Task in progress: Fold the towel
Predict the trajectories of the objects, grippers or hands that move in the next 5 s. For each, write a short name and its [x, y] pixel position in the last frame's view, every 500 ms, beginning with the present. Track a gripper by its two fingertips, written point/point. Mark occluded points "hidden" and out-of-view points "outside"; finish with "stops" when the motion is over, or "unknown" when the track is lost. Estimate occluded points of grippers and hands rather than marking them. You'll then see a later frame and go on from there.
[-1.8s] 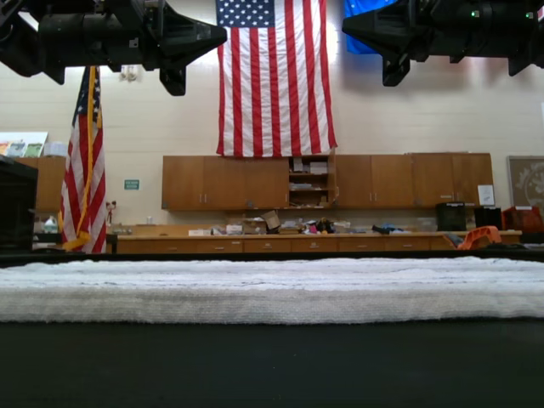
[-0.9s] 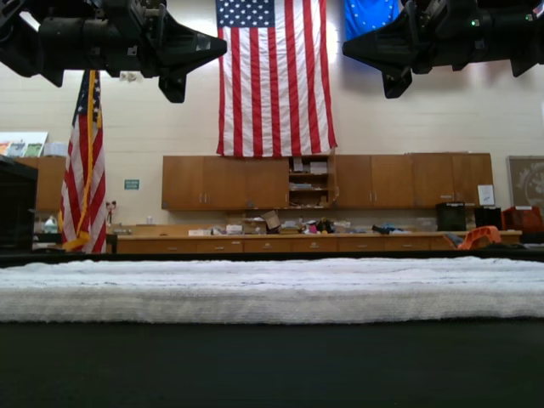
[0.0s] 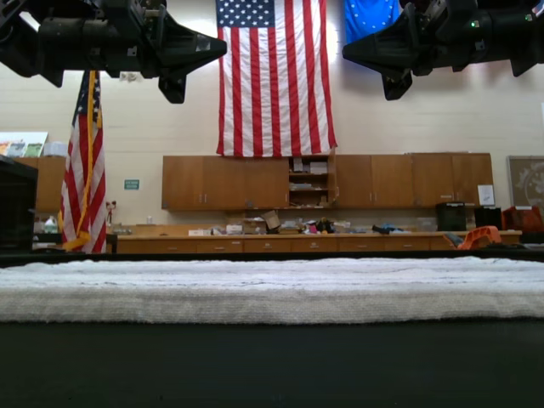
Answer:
right gripper: [343, 48]/[343, 55] [343, 48]/[343, 55] [343, 48]/[343, 55] [373, 99]/[374, 104] [410, 161]/[414, 166] [452, 206]/[475, 207] [466, 228]/[493, 228] [479, 243]/[508, 244] [480, 254]/[509, 254] [478, 258]/[505, 257] [477, 259]/[501, 257]

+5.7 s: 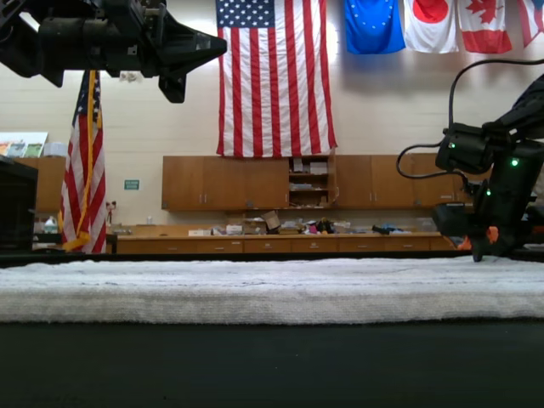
white striped towel: [276, 287] [280, 286] [285, 284] [299, 274] [301, 273] [293, 276] [289, 278] [301, 277] stops
left gripper: [226, 43]/[226, 48] [226, 43]/[226, 48] [226, 43]/[226, 48] [223, 34]/[223, 40] [219, 27]/[219, 33] [218, 25]/[218, 31] [218, 25]/[218, 31] [218, 25]/[218, 31] [218, 25]/[218, 31] [218, 38]/[218, 44] [168, 179]/[171, 176]
right gripper: [477, 261]/[496, 257] [467, 241]/[480, 239] [457, 222]/[464, 222] [409, 185]/[414, 187] [355, 190]/[360, 193] [282, 203]/[287, 206] [240, 209]/[245, 212] [232, 219]/[237, 222] [246, 248]/[251, 250] [248, 234]/[283, 244] [285, 167]/[311, 178]

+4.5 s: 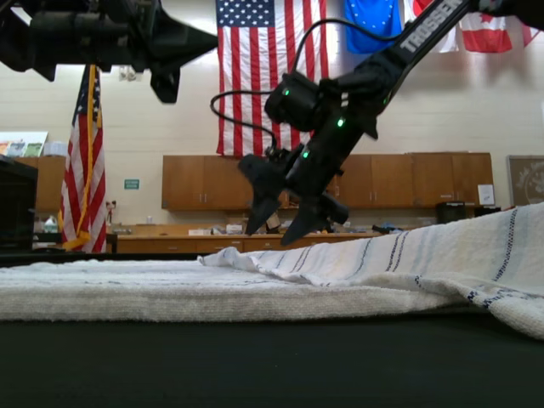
left gripper: [218, 38]/[218, 44] [168, 179]/[171, 176] [203, 216]/[206, 212] [228, 247]/[232, 241] [215, 251]/[225, 240] [203, 255]/[217, 238] [202, 257]/[217, 242] [202, 264]/[212, 255] [204, 265]/[211, 259] [207, 264]/[212, 260] [202, 235]/[206, 231]
right gripper: [248, 234]/[283, 244] [285, 167]/[311, 178] [297, 145]/[313, 153] [308, 127]/[314, 132] [308, 127]/[313, 132] [308, 126]/[313, 131] [306, 124]/[311, 130] [302, 121]/[308, 126] stops

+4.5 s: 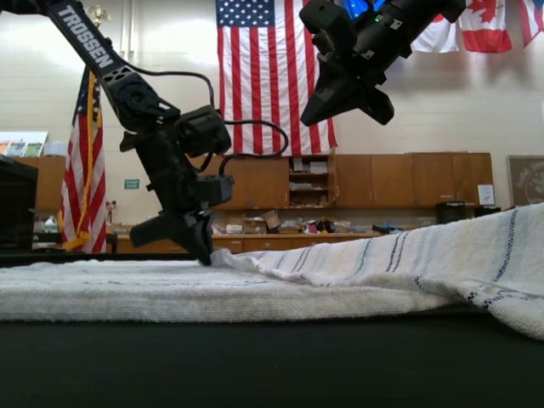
white striped towel: [299, 280] [294, 275] [289, 271] [235, 273] [214, 272] [190, 272] [180, 269] [173, 269] stops
left gripper: [207, 264]/[212, 260] [202, 235]/[206, 231] [197, 207]/[201, 202] [162, 215]/[166, 211] [135, 224]/[139, 221] [113, 234]/[117, 229] [104, 233]/[108, 229] [94, 234]/[98, 230] [88, 234]/[97, 229] [101, 227]/[110, 221] [122, 244]/[143, 234]

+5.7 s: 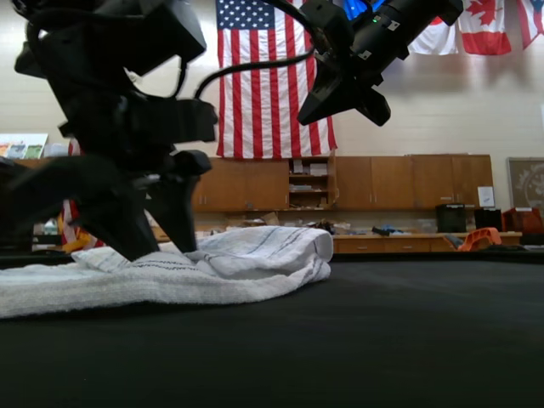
left gripper: [150, 268]/[190, 253] [196, 250]/[231, 238] [198, 241]/[229, 229] [207, 250]/[227, 229] [217, 263]/[236, 240] [227, 276]/[245, 250] [235, 262]/[252, 234] [240, 243]/[254, 214] [239, 244]/[254, 218] [238, 243]/[251, 222] [237, 223]/[243, 212]

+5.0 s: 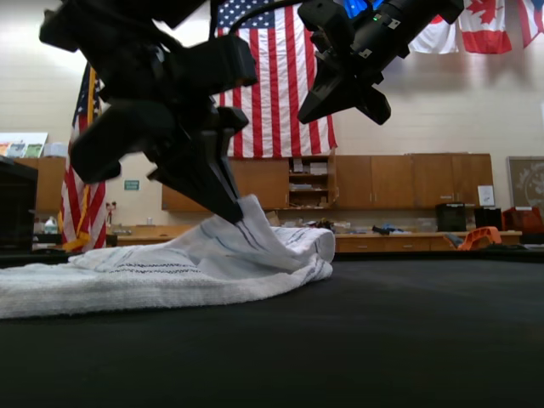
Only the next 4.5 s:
white striped towel: [172, 267] [175, 244] [129, 258] [132, 271] [131, 276] stops
left gripper: [237, 223]/[243, 212] [158, 133]/[165, 123] [10, 136]/[20, 129] outside outside outside outside outside outside outside
right gripper: [298, 117]/[303, 123] [298, 117]/[303, 123] [298, 116]/[303, 122] [298, 116]/[303, 122] [298, 116]/[303, 122] [298, 116]/[303, 122] [298, 116]/[303, 122] [278, 130]/[285, 137] [246, 199]/[253, 207] [228, 239]/[243, 252]

